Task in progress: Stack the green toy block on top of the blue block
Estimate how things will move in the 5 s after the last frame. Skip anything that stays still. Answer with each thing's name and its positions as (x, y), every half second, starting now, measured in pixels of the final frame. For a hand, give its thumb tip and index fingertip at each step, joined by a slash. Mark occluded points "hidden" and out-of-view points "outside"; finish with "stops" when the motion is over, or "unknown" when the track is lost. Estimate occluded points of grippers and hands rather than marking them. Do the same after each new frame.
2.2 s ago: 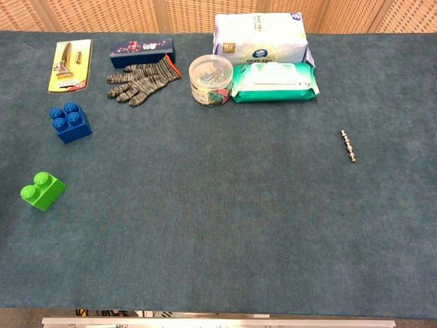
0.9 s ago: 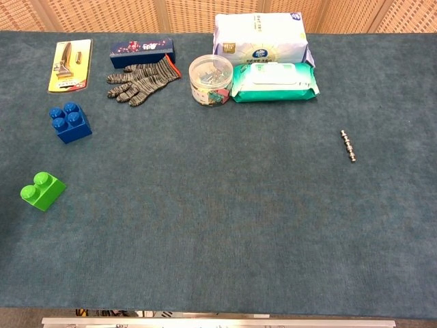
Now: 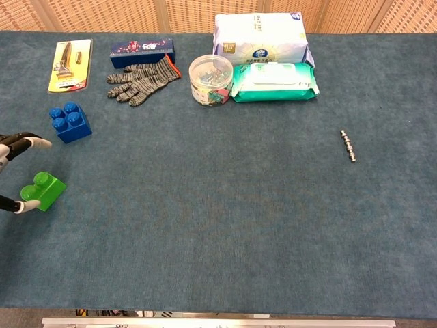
green toy block: (44, 191) (44, 191) (36, 185) (34, 182) (36, 178) (36, 172) (23, 136) (40, 120) (52, 118) (51, 114) (50, 123)
left robot hand: (39, 203)/(51, 145) (41, 204)/(53, 148) (32, 196)/(39, 145) (29, 193)/(32, 163) (29, 188)/(31, 167) (29, 181)/(30, 160) (16, 147)/(14, 124) (34, 131)/(32, 108) (44, 127)/(46, 105) (45, 123)/(43, 102) (44, 132)/(43, 111)

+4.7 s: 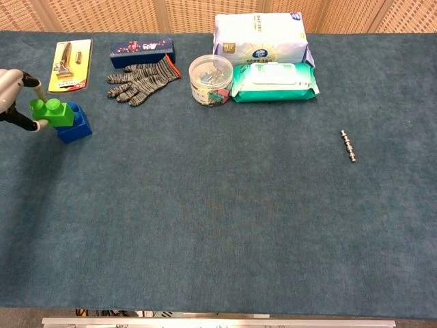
green toy block: (53, 113) (49, 128) (50, 135) (51, 122) (56, 107) (61, 98) (60, 98) (60, 100) (57, 103) (57, 106) (61, 108)
blue toy block: (71, 123) (71, 123) (71, 121) (71, 116) stops
left robot hand: (47, 122)/(45, 101) (43, 137)/(42, 116) (44, 145)/(43, 124) (45, 132)/(45, 111) (49, 117)/(48, 95) (55, 107)/(53, 86) (53, 107)/(52, 86) (53, 109)/(53, 89) (52, 112)/(50, 91) (51, 114)/(49, 94) (55, 116)/(54, 96)

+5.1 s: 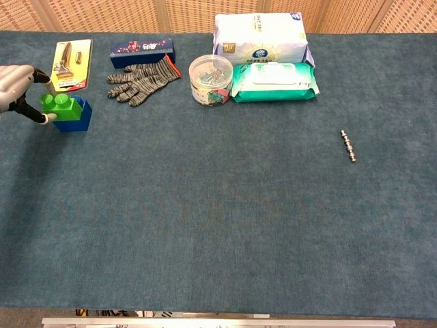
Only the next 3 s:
left robot hand: (55, 116)/(55, 96) (55, 116)/(54, 96) (55, 116)/(55, 96) (56, 116)/(54, 96) (53, 111)/(56, 77) (35, 103)/(36, 59) outside

